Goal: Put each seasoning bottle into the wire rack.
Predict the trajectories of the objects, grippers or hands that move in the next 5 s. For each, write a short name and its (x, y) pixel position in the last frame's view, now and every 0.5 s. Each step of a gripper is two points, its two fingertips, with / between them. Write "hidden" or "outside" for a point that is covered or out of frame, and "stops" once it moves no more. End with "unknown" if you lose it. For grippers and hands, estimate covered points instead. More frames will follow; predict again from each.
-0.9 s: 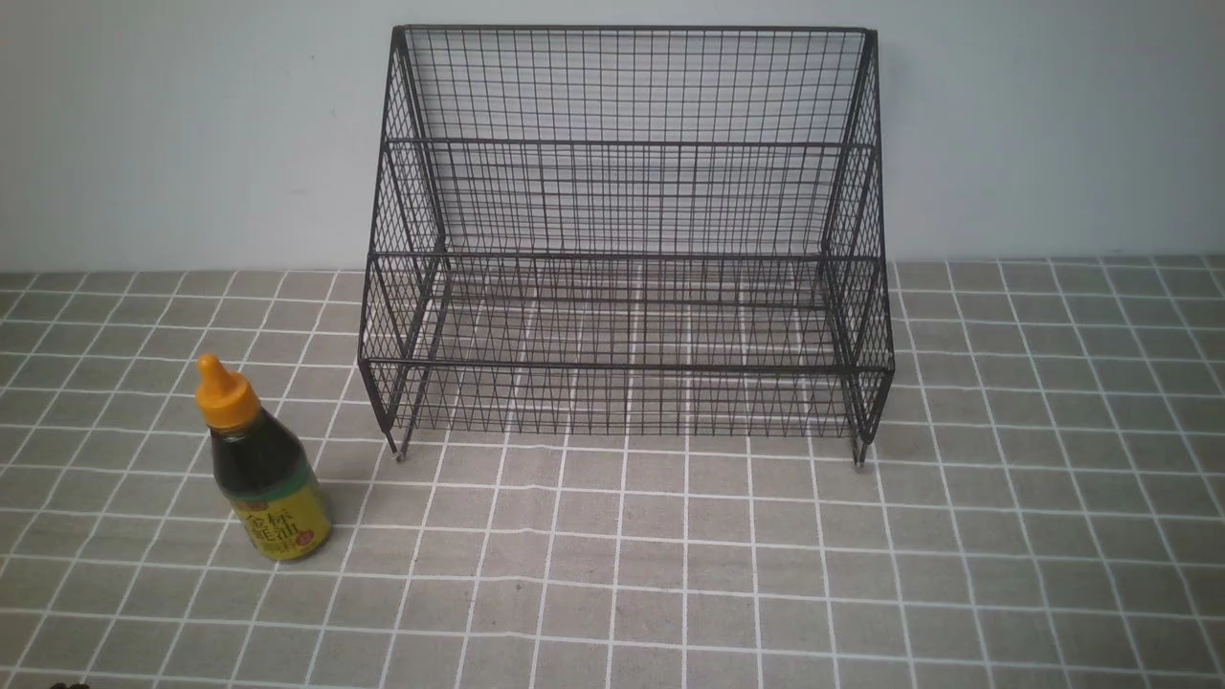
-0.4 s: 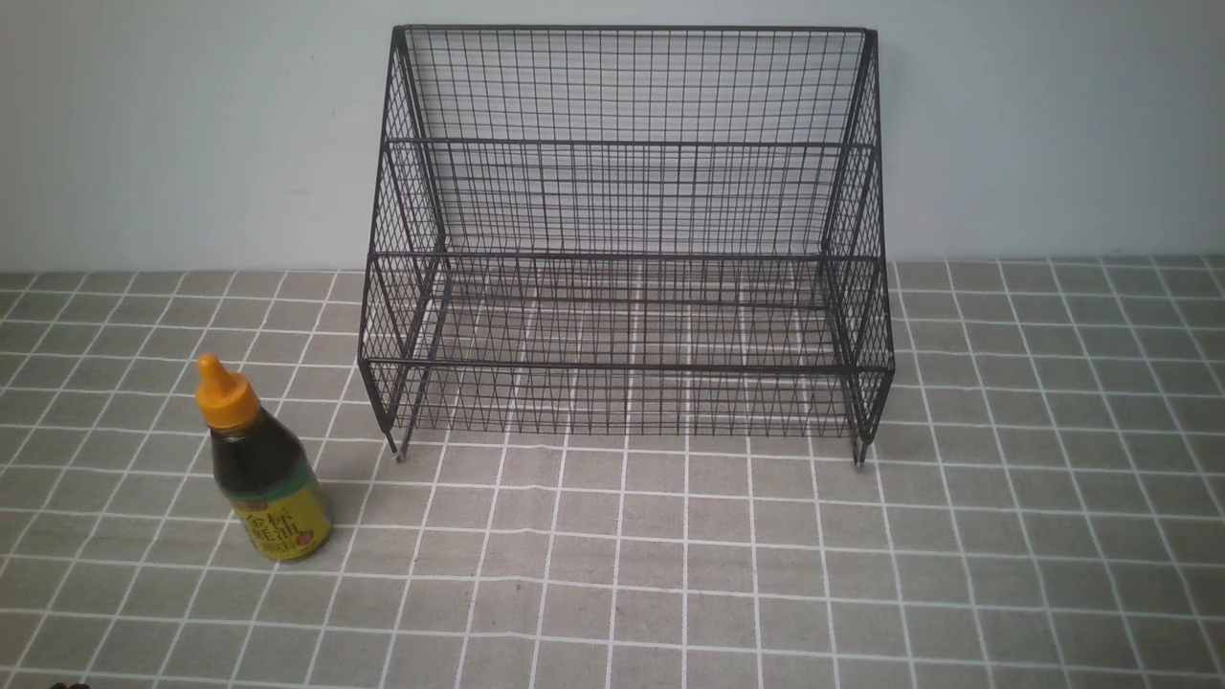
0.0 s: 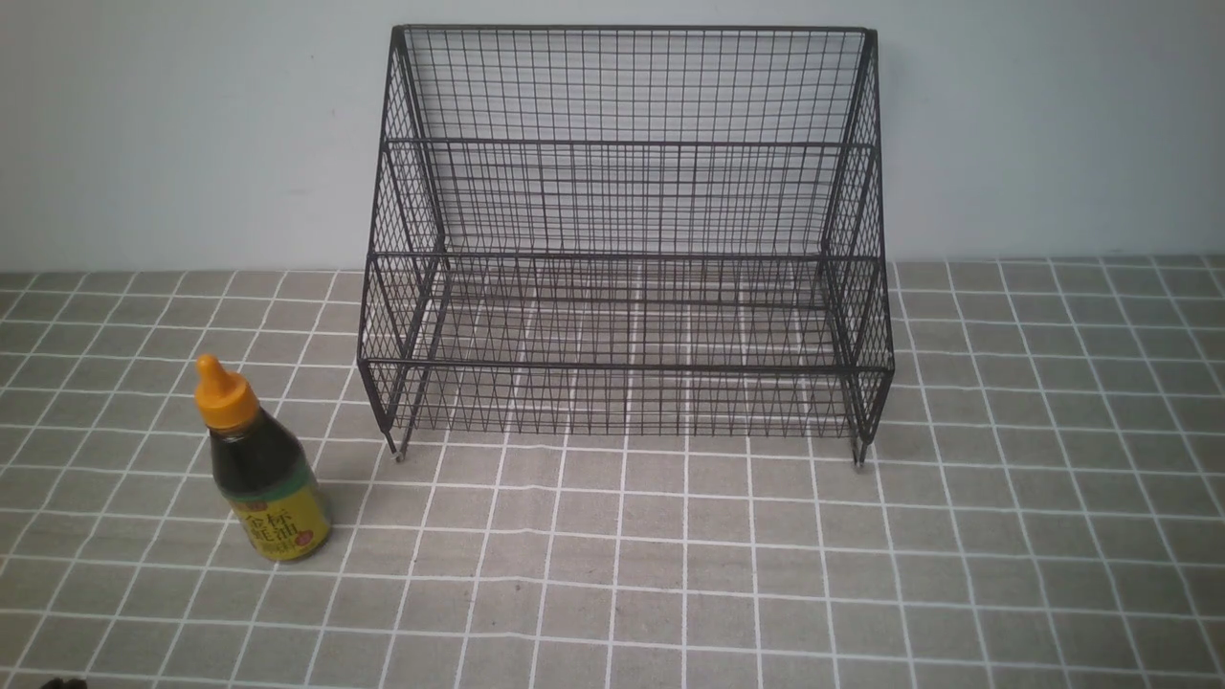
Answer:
dark sauce bottle with orange cap: (266, 467) (266, 467) (266, 467) (266, 467) (241, 385) (385, 209) (518, 278) (536, 315) stops
robot's left gripper: outside outside (108, 350)/(142, 350) (198, 366)/(273, 356) (223, 298)/(267, 300) (350, 23)/(398, 35) (560, 183)/(596, 196) (539, 224)/(577, 230) (465, 185)/(523, 193) (146, 184)/(146, 184) outside

